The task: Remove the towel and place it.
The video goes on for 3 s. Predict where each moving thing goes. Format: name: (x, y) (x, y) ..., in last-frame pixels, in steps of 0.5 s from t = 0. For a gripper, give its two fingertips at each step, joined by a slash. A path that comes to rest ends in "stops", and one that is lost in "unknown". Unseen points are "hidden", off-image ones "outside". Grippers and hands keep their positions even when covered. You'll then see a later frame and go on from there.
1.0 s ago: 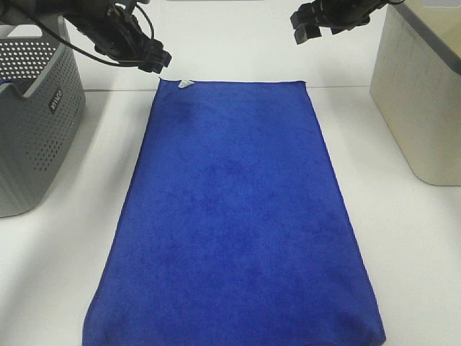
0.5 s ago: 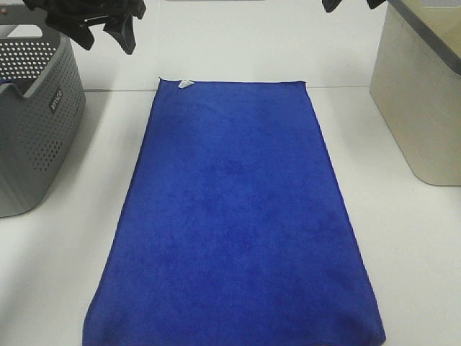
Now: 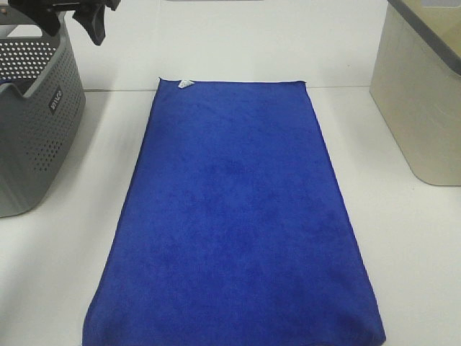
left gripper: (54, 35)/(98, 45) (12, 12)/(62, 19) outside outside outside outside outside

